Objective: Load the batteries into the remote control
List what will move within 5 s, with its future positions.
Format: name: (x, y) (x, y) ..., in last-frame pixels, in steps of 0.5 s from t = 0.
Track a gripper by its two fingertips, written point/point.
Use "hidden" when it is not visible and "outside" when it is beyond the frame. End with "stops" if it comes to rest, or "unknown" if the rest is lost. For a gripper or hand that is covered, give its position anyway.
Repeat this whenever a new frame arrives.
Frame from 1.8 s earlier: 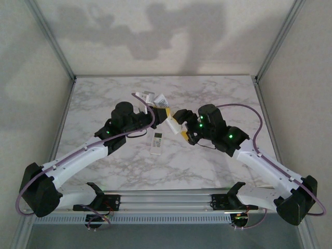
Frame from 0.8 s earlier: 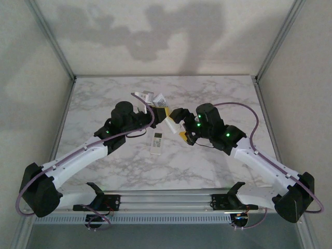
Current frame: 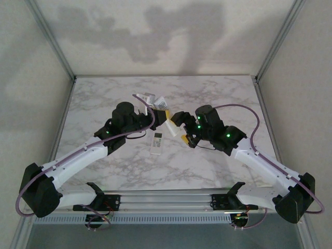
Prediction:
long white remote control: (168, 117) (171, 120) (171, 119) (171, 118) (170, 122) (170, 128) (173, 131) (177, 135) (179, 143) stops
white battery cover: (173, 128) (175, 131) (176, 131) (176, 130) (175, 133) hidden hidden hidden hidden (205, 148) (205, 148)
robot's left gripper: (166, 111)/(168, 111) (169, 114)/(171, 115) (171, 113)/(173, 114) (170, 113)/(172, 113) (170, 114)/(171, 114) (169, 124)/(171, 124) (172, 117)/(173, 118) (181, 137)/(182, 137) (174, 136)/(180, 139) (165, 123)/(173, 127) (151, 119)/(162, 126)
robot's right gripper: (173, 121)/(182, 136) (185, 135)/(196, 147) (186, 132)/(199, 145) (174, 122)/(185, 135) (175, 124)/(185, 136) (177, 136)/(187, 147) (199, 150)/(212, 160) (200, 140)/(219, 140) (199, 140)/(219, 143) (194, 139)/(206, 138) (191, 142)/(195, 136)

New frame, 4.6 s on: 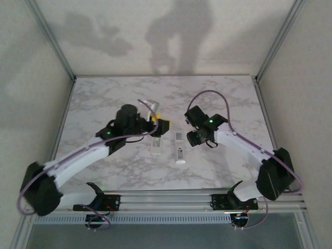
robot's left gripper: (160, 116)/(170, 122) (150, 120)/(162, 127) (150, 121)/(162, 128) (150, 121)/(162, 128) (150, 122)/(162, 129) (148, 121)/(160, 127) (143, 119)/(154, 121) (145, 128)/(156, 128) stops
robot's right gripper: (194, 140)/(202, 136) (190, 142)/(194, 136) (190, 143)/(193, 139) (192, 141)/(194, 137) (191, 145)/(192, 141) (190, 143)/(191, 142) (187, 134)/(188, 133) (182, 144)/(184, 144) (179, 151)/(181, 152) (177, 151)/(180, 152) (178, 146)/(181, 146)

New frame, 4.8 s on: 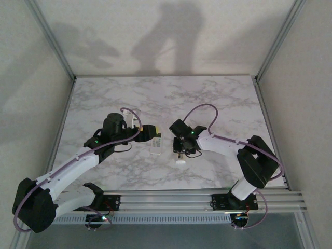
black and copper battery: hidden hidden hidden hidden hidden hidden (191, 130) (191, 130) (190, 131) (192, 133) (193, 137)
robot's right gripper: (177, 149)/(182, 150) (178, 147)/(181, 147) (178, 148)/(180, 149) (179, 151)/(181, 151) (179, 148)/(182, 149) (180, 151)/(181, 151) (188, 129)/(194, 131) (189, 127)/(194, 130) (192, 129)/(194, 130) (193, 129)/(194, 130) (190, 139)/(191, 139)

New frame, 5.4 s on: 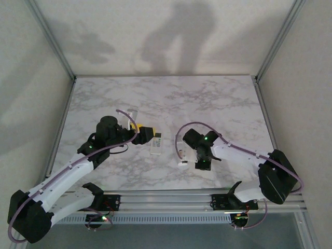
robot's right gripper: (202, 164)/(202, 164) (202, 167)/(201, 161) (190, 150)/(196, 141) (203, 162)/(208, 167) (203, 163)/(206, 169) (203, 166)/(203, 166) (184, 148)/(184, 148) (182, 159)/(183, 159) stops

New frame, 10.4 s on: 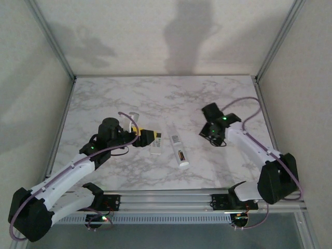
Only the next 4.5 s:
white battery cover: (205, 148) (205, 148) (205, 148) (205, 148) (205, 148) hidden hidden hidden (181, 157) (181, 158)
robot's right gripper: (204, 135)/(212, 140) (207, 140)/(211, 148) (199, 131)/(208, 133) (204, 148)/(209, 142) (205, 148)/(207, 144) (195, 134)/(198, 132) (180, 146)/(183, 146) (178, 150)/(182, 149) (178, 152)/(183, 151) (176, 153)/(184, 151)

